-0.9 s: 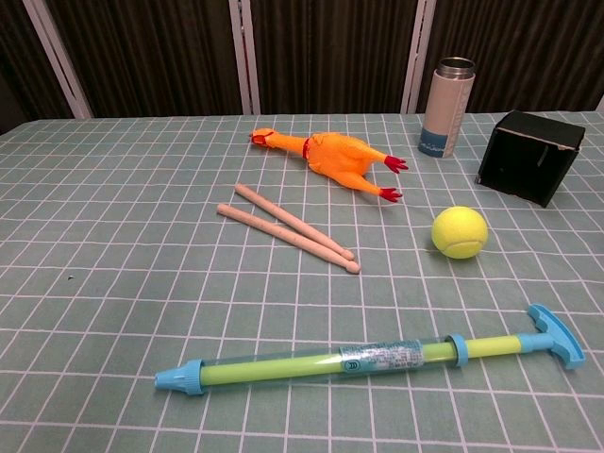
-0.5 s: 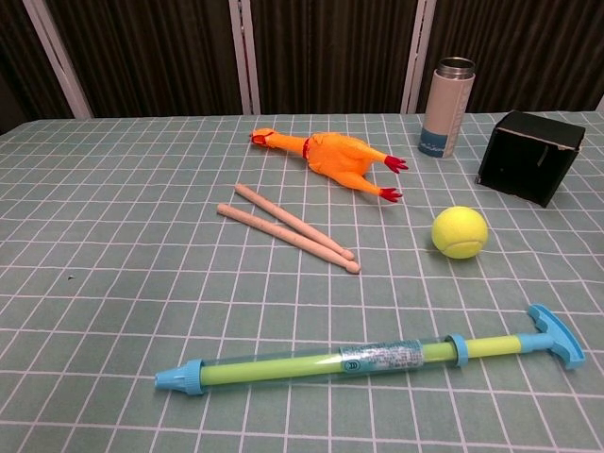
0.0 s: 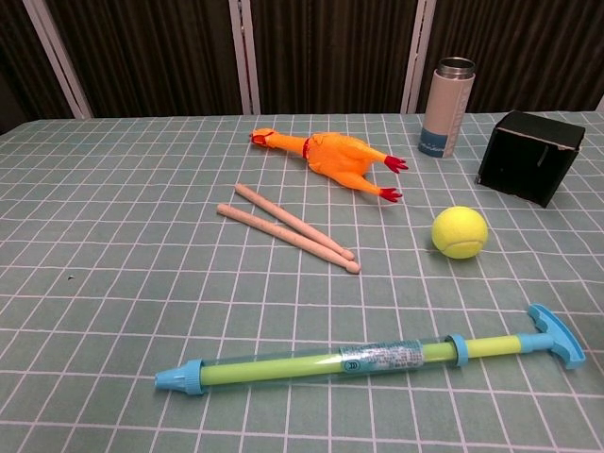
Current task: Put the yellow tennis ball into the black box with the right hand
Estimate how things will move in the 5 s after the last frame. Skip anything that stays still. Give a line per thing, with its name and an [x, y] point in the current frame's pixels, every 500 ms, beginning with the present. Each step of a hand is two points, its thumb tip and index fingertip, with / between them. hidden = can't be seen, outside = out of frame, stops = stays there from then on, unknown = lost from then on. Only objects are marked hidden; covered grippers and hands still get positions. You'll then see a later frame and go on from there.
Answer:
yellow tennis ball: [460, 232] [460, 232] [460, 232] [459, 232] [462, 225] [476, 213] [487, 198] [504, 191] [518, 181] [519, 170] [518, 161]
black five-fingered robot hand: outside [510, 248]/[474, 235] [476, 248]/[445, 224] [456, 251]/[429, 219] [454, 248]/[428, 218] [474, 231]/[446, 202] [492, 213]/[465, 185] [498, 203]/[474, 177] [509, 193]/[486, 169] [530, 187]/[507, 161] [534, 187]/[512, 154]

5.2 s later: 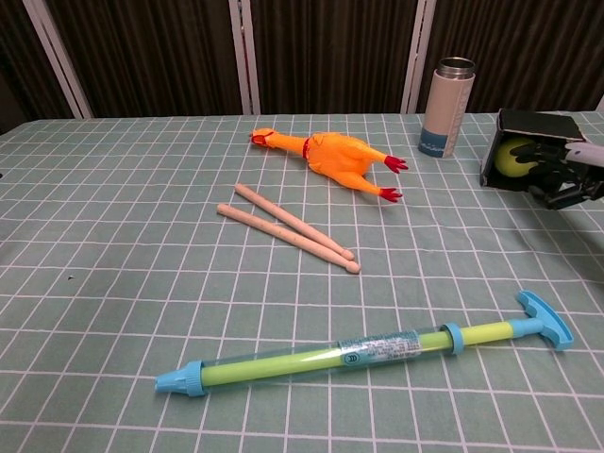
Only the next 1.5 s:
black five-fingered robot hand: [531, 189]/[511, 152] [537, 195]/[515, 149] [545, 209]/[523, 147] outside

